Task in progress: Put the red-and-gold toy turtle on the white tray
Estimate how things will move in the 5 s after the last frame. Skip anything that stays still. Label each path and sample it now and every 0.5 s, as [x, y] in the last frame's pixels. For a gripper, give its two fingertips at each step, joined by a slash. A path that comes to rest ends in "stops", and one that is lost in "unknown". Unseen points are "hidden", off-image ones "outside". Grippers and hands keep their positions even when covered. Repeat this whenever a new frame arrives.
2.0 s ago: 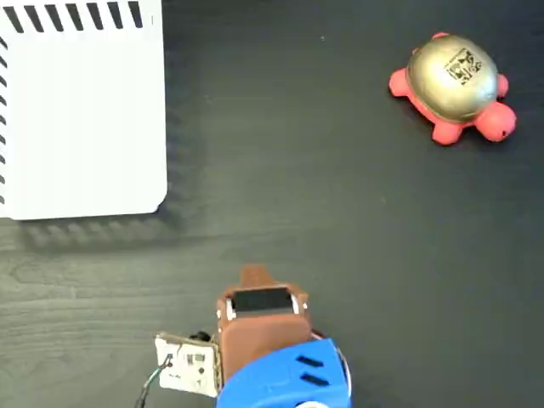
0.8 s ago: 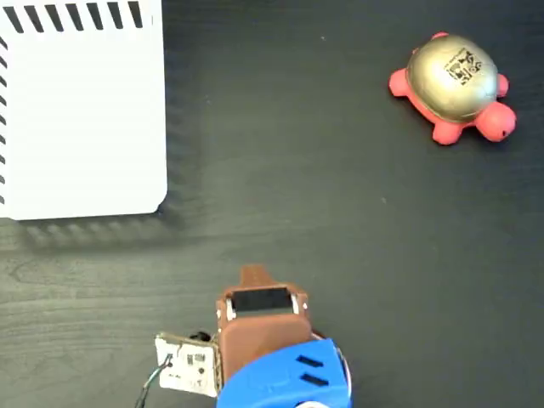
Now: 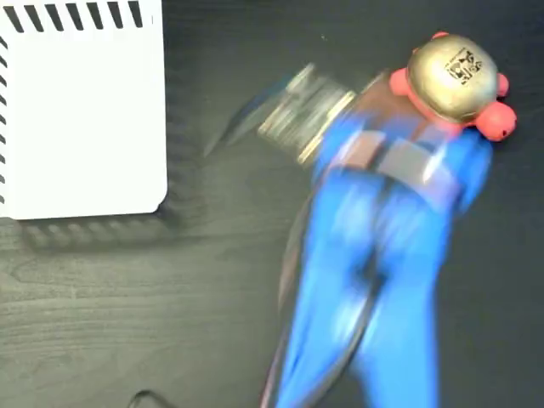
red-and-gold toy turtle: [453, 86] [453, 86] [453, 86] [453, 86] [453, 86] [453, 86] [453, 86] [453, 86] [453, 86] [457, 85] [463, 75]
brown robot gripper: [413, 82]/[416, 72] [455, 69]/[463, 46] [459, 88]/[478, 37] [445, 102]/[467, 31] [442, 111]/[466, 33] [439, 114]/[465, 36] [437, 118]/[464, 39] [438, 119]/[463, 44] [442, 116]/[462, 51] [447, 112]/[466, 56] [454, 102]/[473, 46]

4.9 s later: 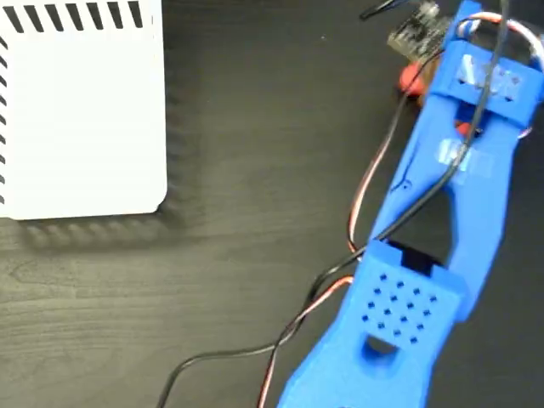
red-and-gold toy turtle: [465, 82] [456, 58] [232, 46] [76, 59] [62, 92] [56, 105] [56, 104] [72, 111] [84, 114] stops
brown robot gripper: [456, 109]/[475, 53] [449, 85]/[466, 29] [236, 73]/[228, 16] [89, 85]/[62, 29] [76, 117]/[48, 65] [72, 131]/[41, 79] [72, 132]/[39, 75] [73, 133]/[33, 63] [75, 127]/[31, 51] [67, 88]/[26, 11] [123, 142]/[94, 88]

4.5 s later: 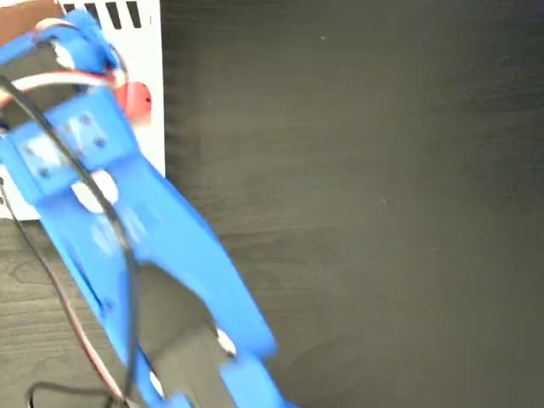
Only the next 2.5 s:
brown robot gripper: [66, 85]/[26, 8] [127, 146]/[99, 93] [187, 206]/[173, 178] [244, 263]/[242, 257] [250, 268]/[249, 262] [254, 271]/[253, 265]

